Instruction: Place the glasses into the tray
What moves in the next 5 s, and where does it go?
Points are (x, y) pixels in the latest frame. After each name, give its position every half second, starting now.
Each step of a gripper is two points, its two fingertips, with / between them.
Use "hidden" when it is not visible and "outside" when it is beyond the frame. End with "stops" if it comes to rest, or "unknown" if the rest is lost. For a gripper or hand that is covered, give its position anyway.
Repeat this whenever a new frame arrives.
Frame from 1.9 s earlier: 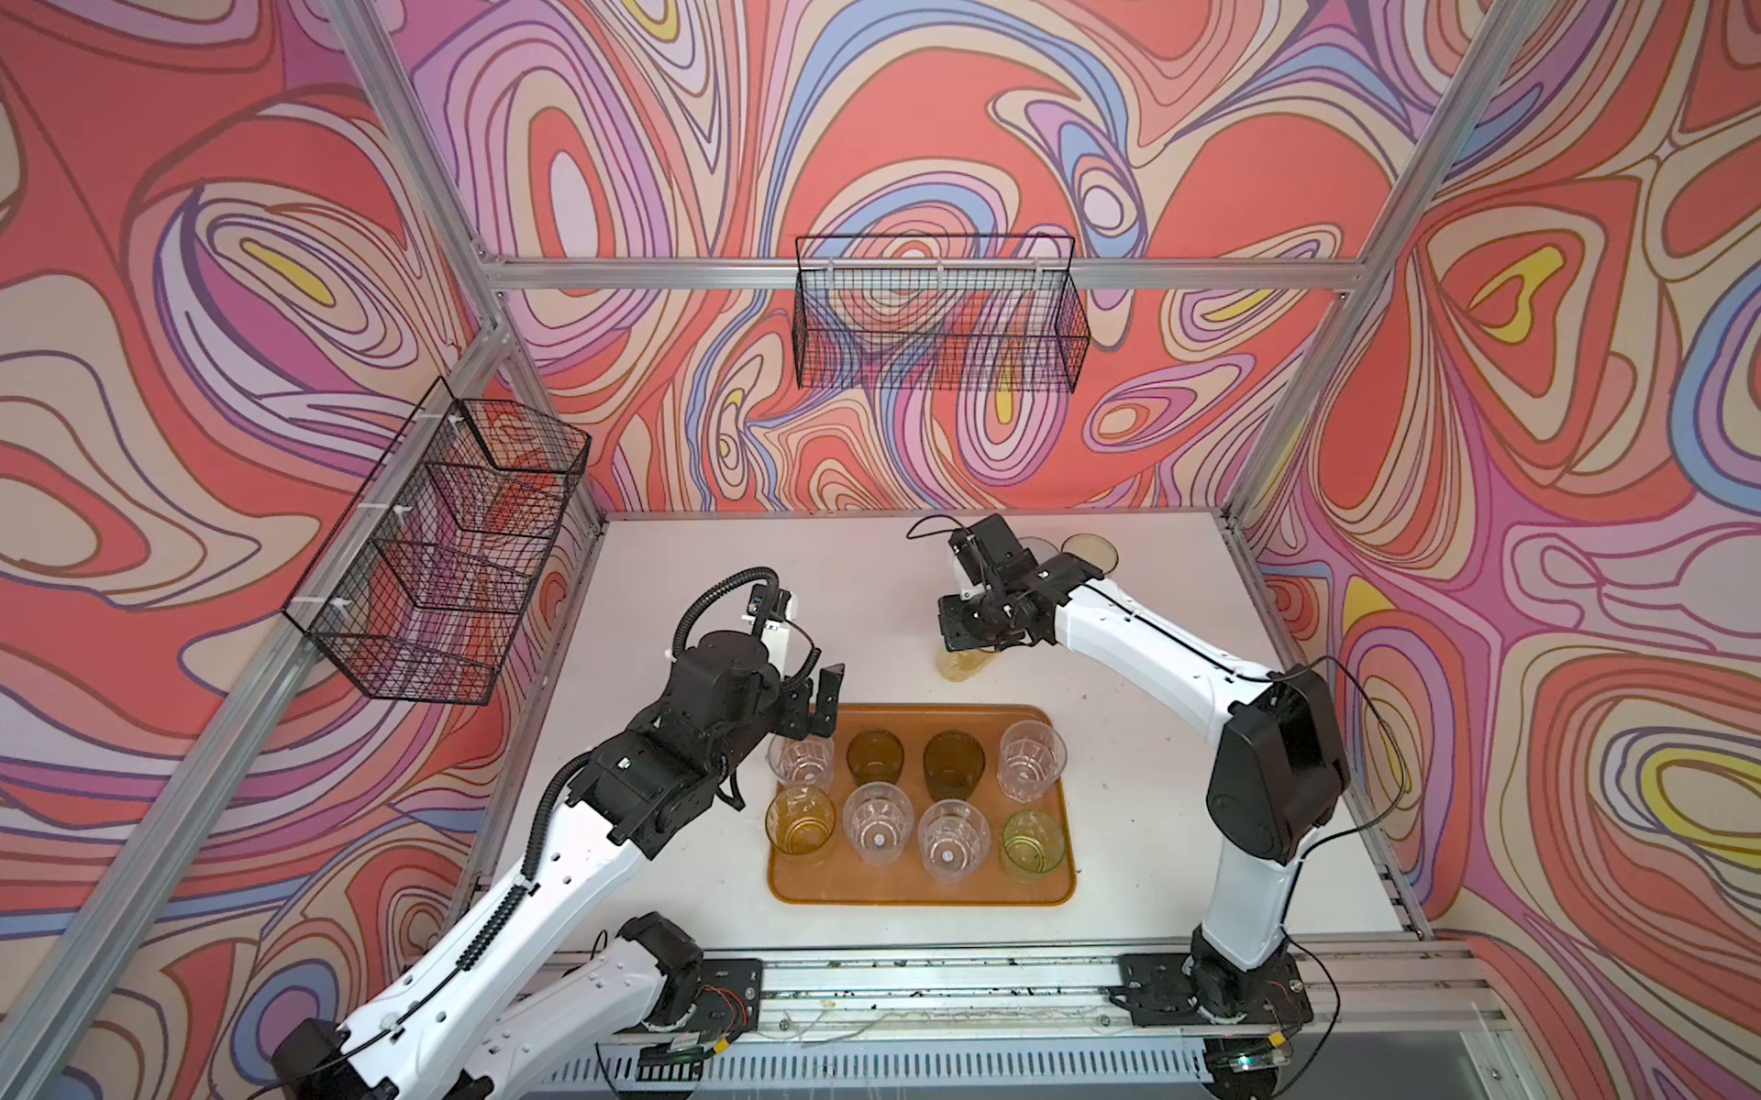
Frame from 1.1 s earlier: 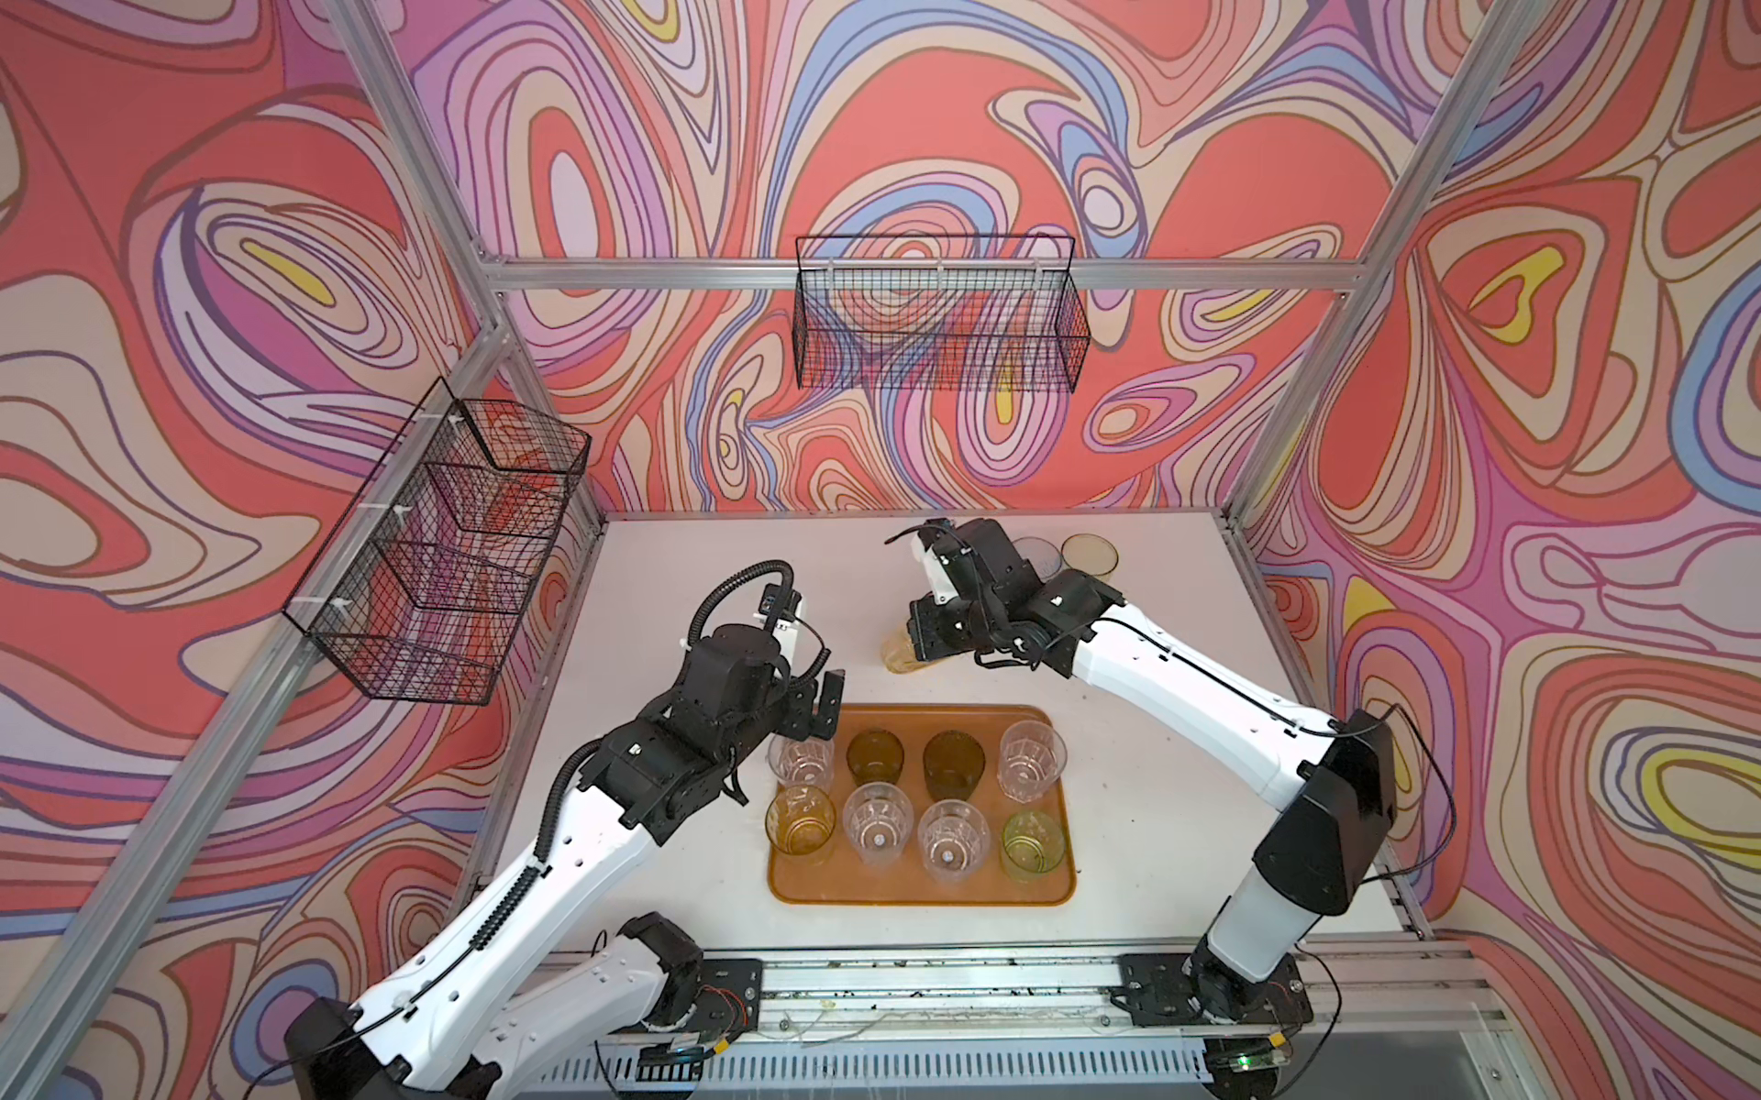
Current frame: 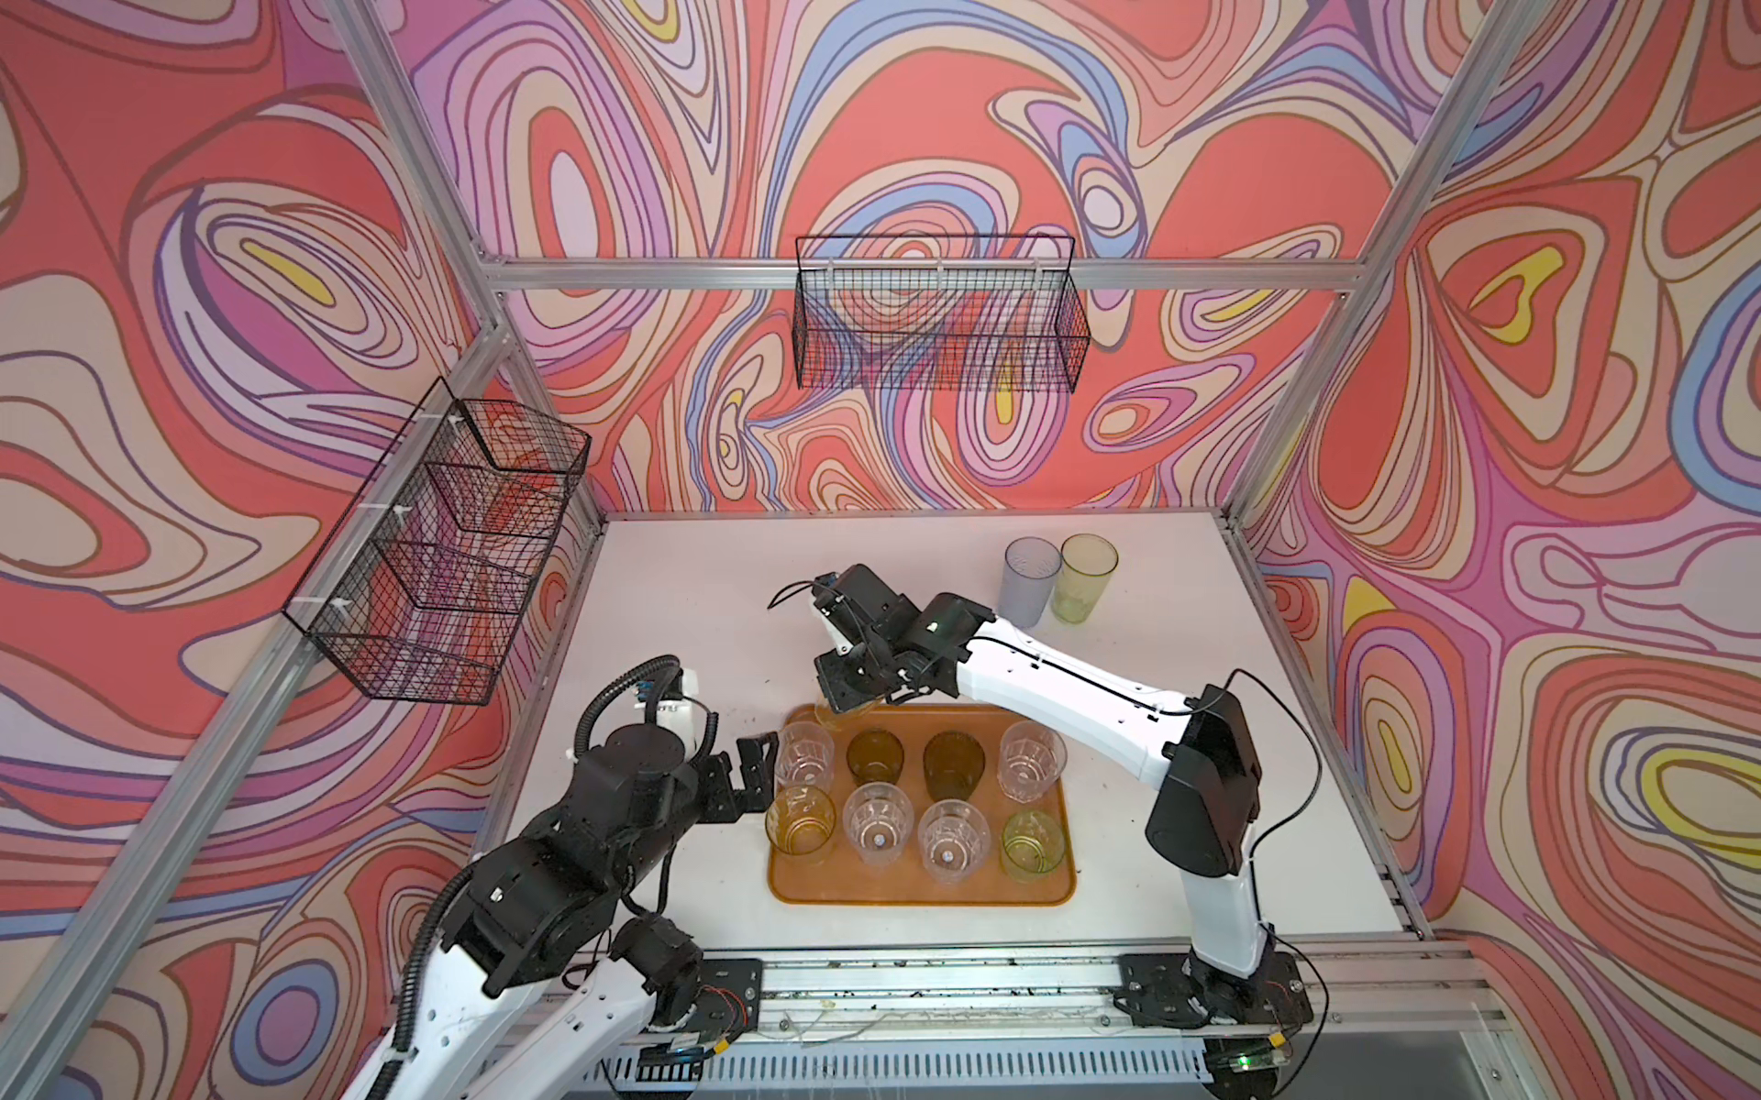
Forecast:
robot's left gripper: (698, 742)/(776, 738) (676, 761)/(756, 754) (664, 769)/(743, 760) (663, 769)/(742, 760) (657, 769)/(737, 759) (655, 769)/(734, 759) (653, 770)/(733, 760) (658, 769)/(738, 758) (665, 769)/(745, 761) (736, 742)/(810, 750) (745, 723)/(818, 746)
robot's right gripper: (831, 682)/(831, 682) (820, 696)/(820, 696) (818, 705)/(818, 705) (812, 709)/(818, 706) (800, 710)/(819, 701) (795, 707)/(828, 691) (800, 672)/(852, 648) (889, 622)/(953, 608) (982, 608)/(1052, 607) (1028, 587)/(1096, 594) (1003, 553)/(1060, 556)

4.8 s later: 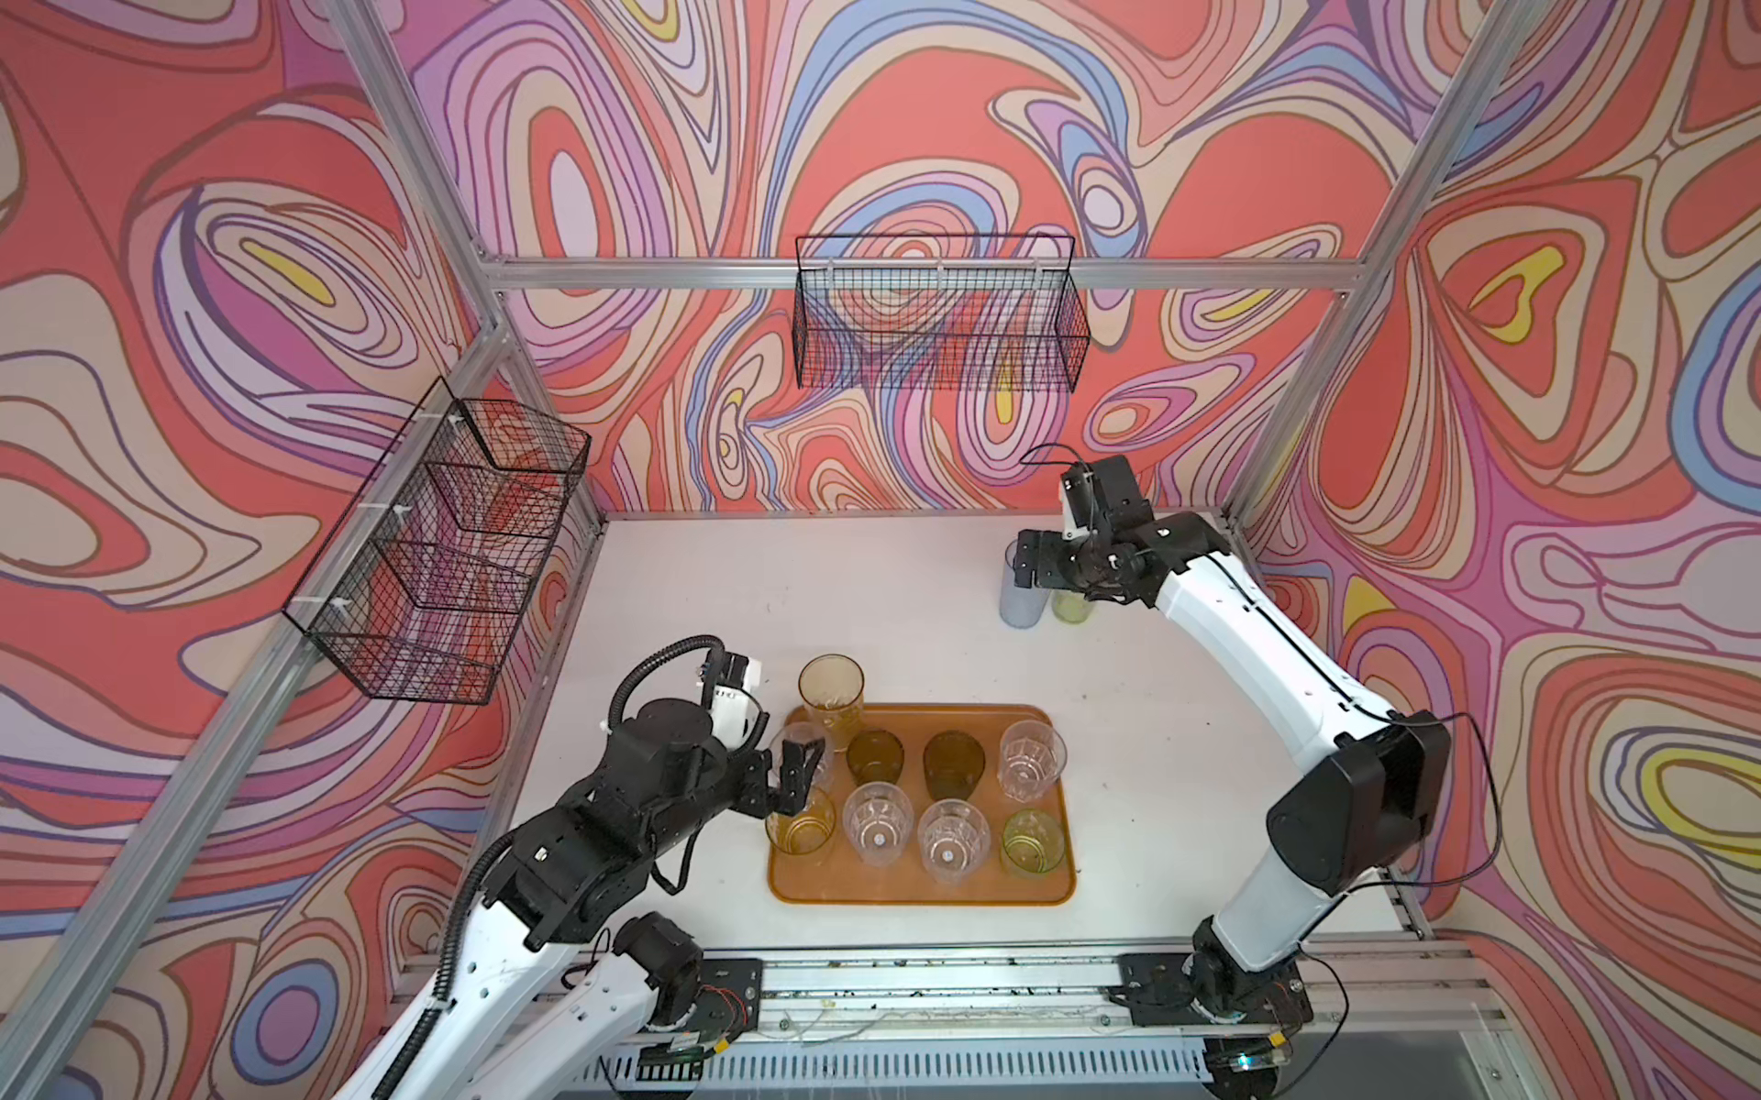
tall blue glass: (1026, 580) (1026, 580) (1026, 580) (1026, 580) (1026, 582) (1026, 586) (1026, 586) (1020, 586) (999, 590) (980, 599) (971, 599)
robot's right gripper: (1015, 564)/(1080, 570) (998, 564)/(1039, 564) (999, 569)/(1026, 567) (996, 572)/(1016, 569) (997, 570)/(1011, 568) (993, 573)/(1005, 572) (997, 575)/(1002, 575) (990, 577)/(992, 577) (981, 575)/(981, 575) (964, 585)/(964, 585) (959, 583)/(959, 583)

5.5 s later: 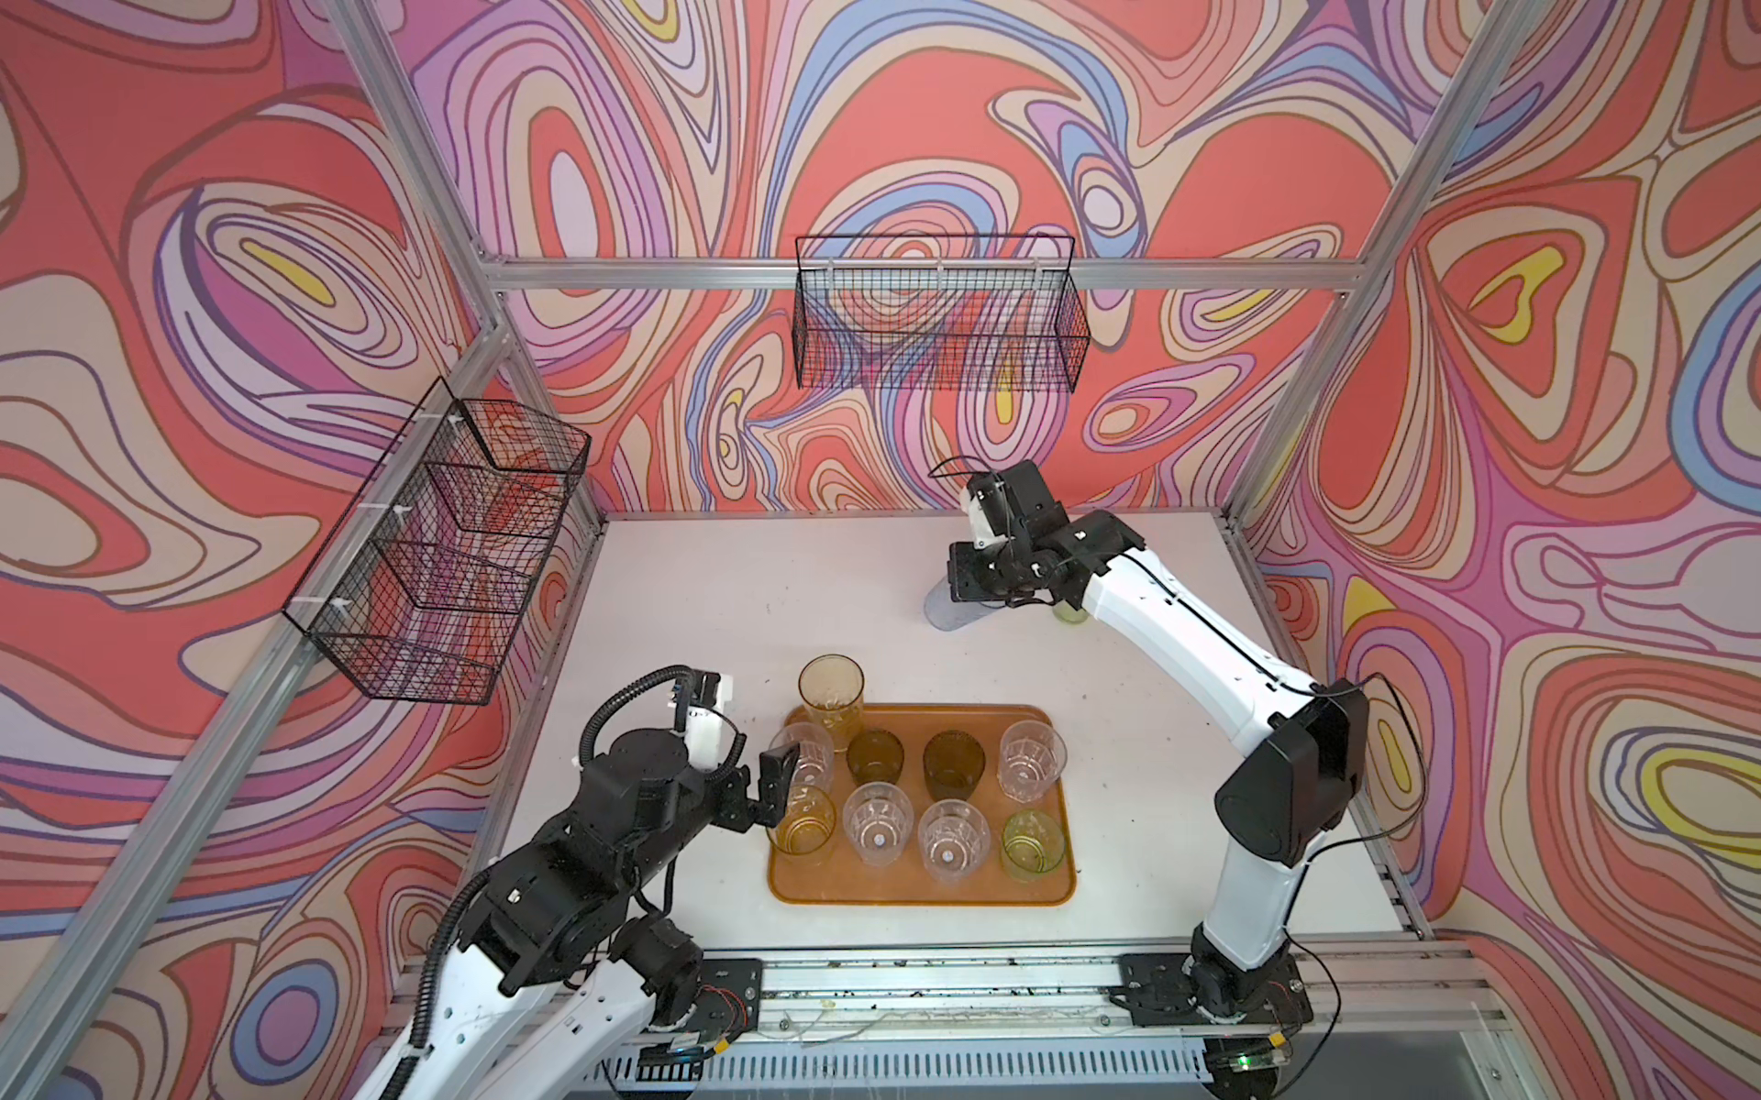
tall blue glass: (966, 594) (944, 624) (942, 666) (933, 689) (922, 698) stops
robot's left gripper: (722, 730)/(798, 748) (714, 731)/(791, 749) (707, 735)/(785, 751) (706, 735)/(785, 751) (705, 734)/(783, 750) (705, 736)/(783, 752) (713, 737)/(790, 750) (762, 727)/(835, 737) (805, 662)/(877, 681) stops
robot's right gripper: (954, 579)/(954, 579) (933, 613)/(933, 613) (927, 659)/(927, 659) (916, 684)/(916, 684) (903, 702)/(903, 702) (882, 705)/(919, 690) (907, 655)/(975, 636) (1063, 589)/(1126, 602) (1112, 566)/(1156, 580) (1113, 554)/(1144, 564) (1111, 554)/(1130, 561)

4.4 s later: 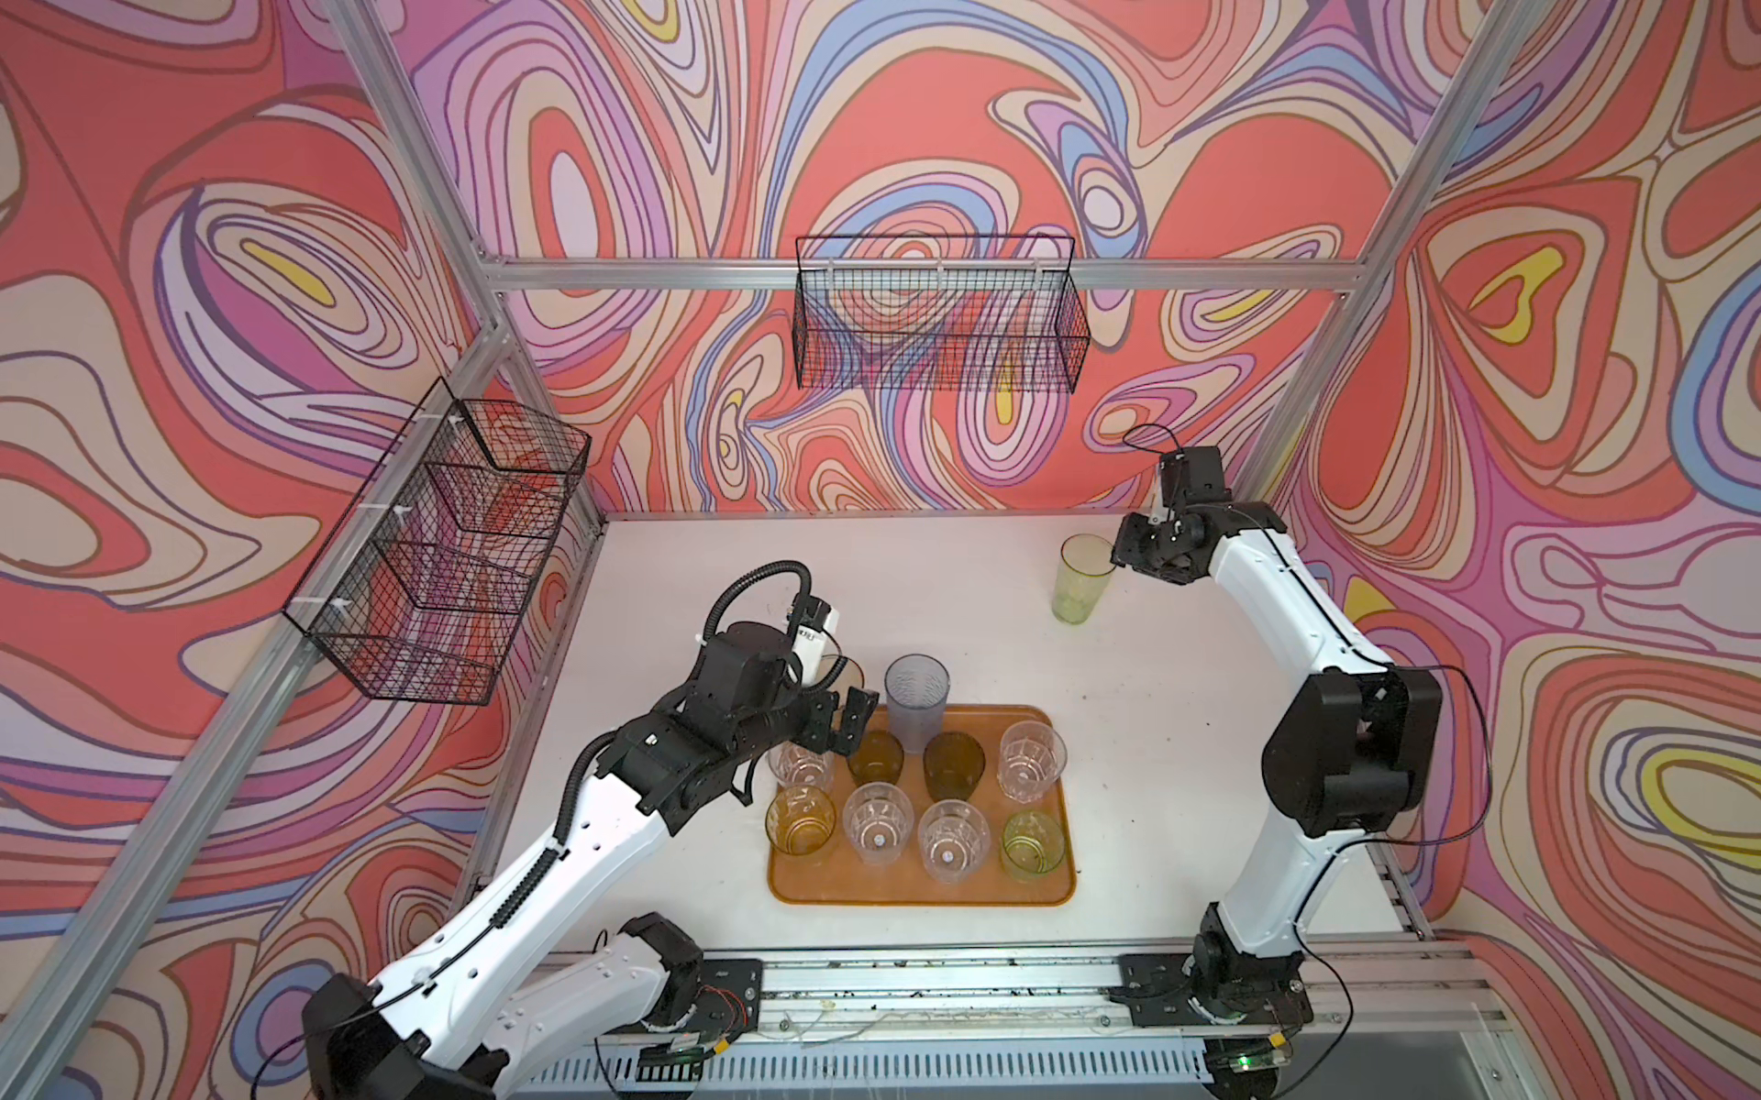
tall green glass: (1081, 577) (1081, 577) (1081, 577) (1074, 572) (1061, 569) (1043, 575) (1026, 582) (1015, 593) (1018, 620) (1020, 667) (1015, 684)
robot's left gripper: (808, 670)/(876, 699) (807, 661)/(876, 692) (809, 663)/(877, 693) (809, 663)/(877, 693) (808, 663)/(877, 692) (806, 667)/(875, 694) (815, 682)/(885, 690) (805, 692)/(875, 697) (777, 712)/(848, 716) (767, 727)/(838, 729) (770, 729)/(841, 730)
robot's right gripper: (1115, 550)/(1148, 561) (1112, 557)/(1134, 565) (1104, 558)/(1120, 563) (1106, 554)/(1111, 556) (1104, 559)/(1104, 559) (1106, 558)/(1106, 558) (1098, 559)/(1098, 559) (1053, 584)/(1053, 584) (1061, 609)/(1061, 609) (1064, 655)/(1064, 655) (1051, 675)/(1051, 675)

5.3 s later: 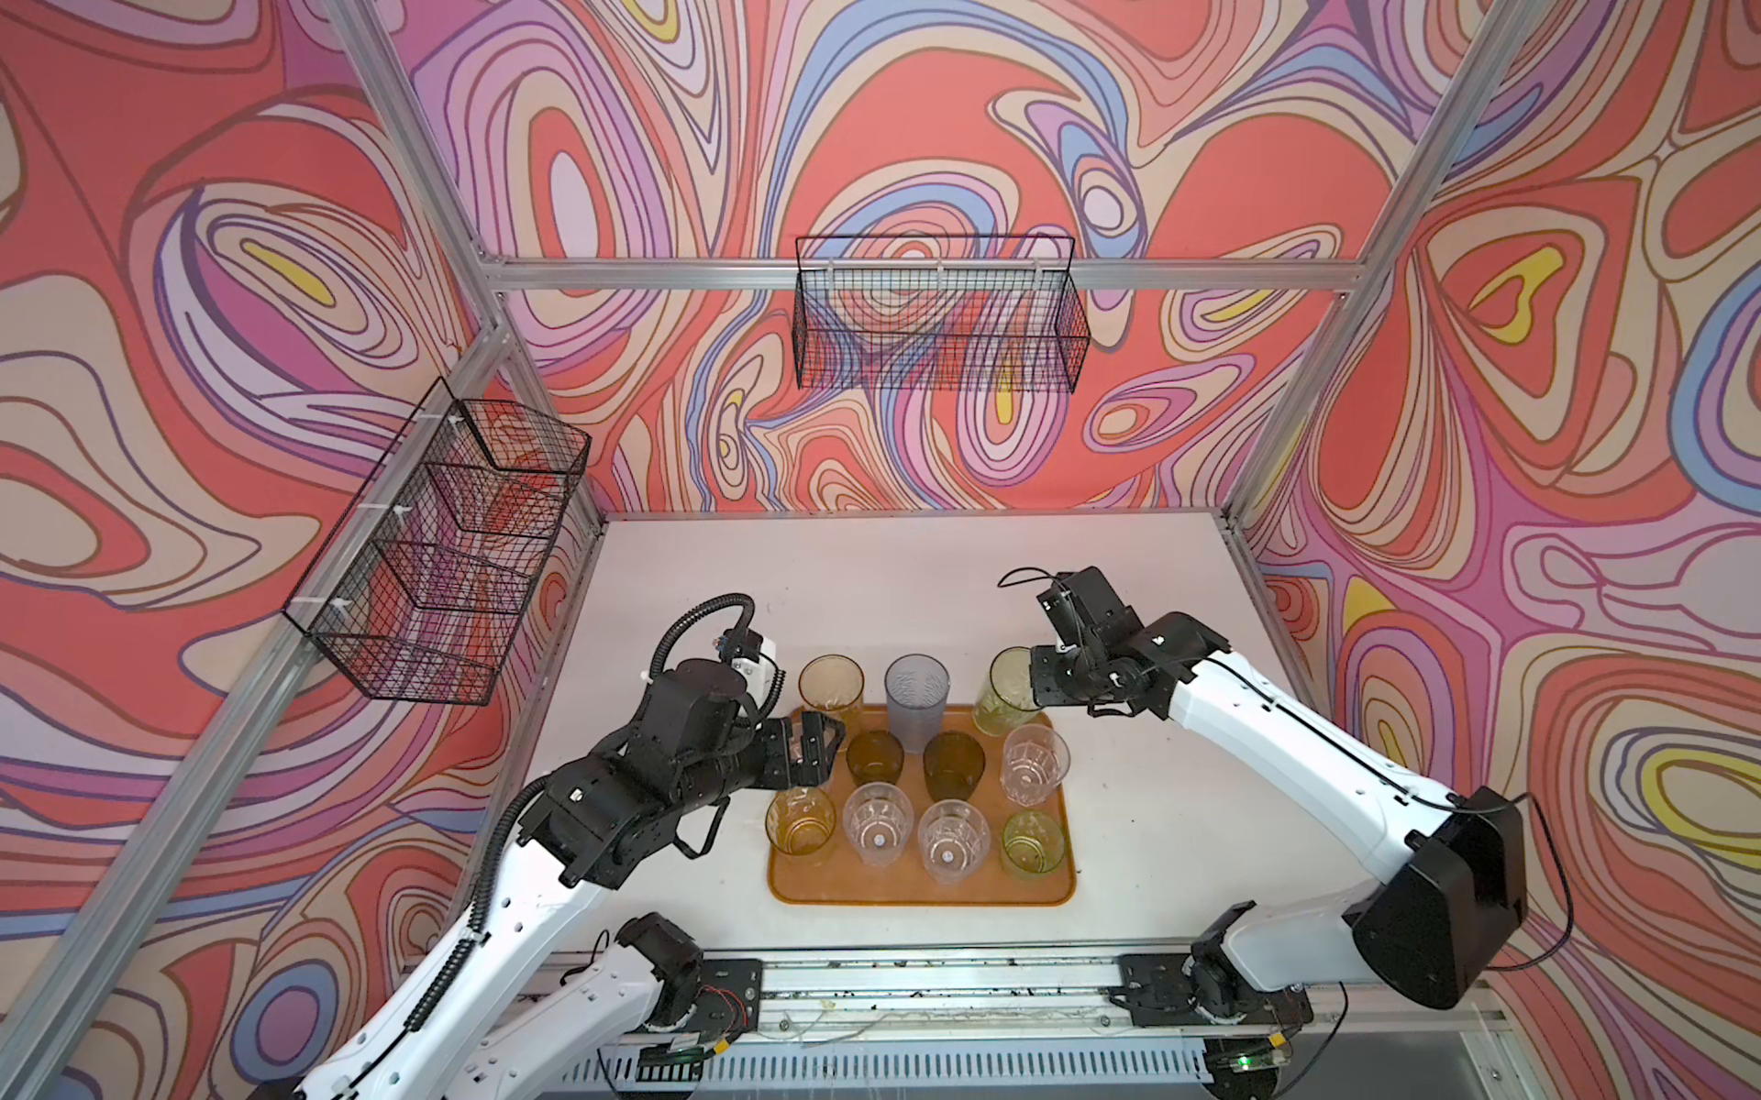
robot's left gripper: (770, 729)/(842, 730) (770, 734)/(842, 734) (766, 736)/(838, 736) (761, 723)/(834, 720) (715, 664)/(794, 651) (640, 678)/(715, 650) (654, 683)/(727, 670) (672, 684)/(743, 681) (675, 675)/(746, 673) (668, 663)/(737, 659) (667, 667)/(736, 662)
robot's right gripper: (1048, 679)/(1048, 679) (1038, 689)/(1038, 689) (1026, 694)/(1037, 693) (1014, 670)/(1084, 670) (1075, 612)/(1151, 619) (1180, 630)/(1248, 662) (1182, 650)/(1247, 685) (1170, 651)/(1233, 684) (1160, 631)/(1224, 658) (1132, 631)/(1196, 647) (1128, 623)/(1191, 636)

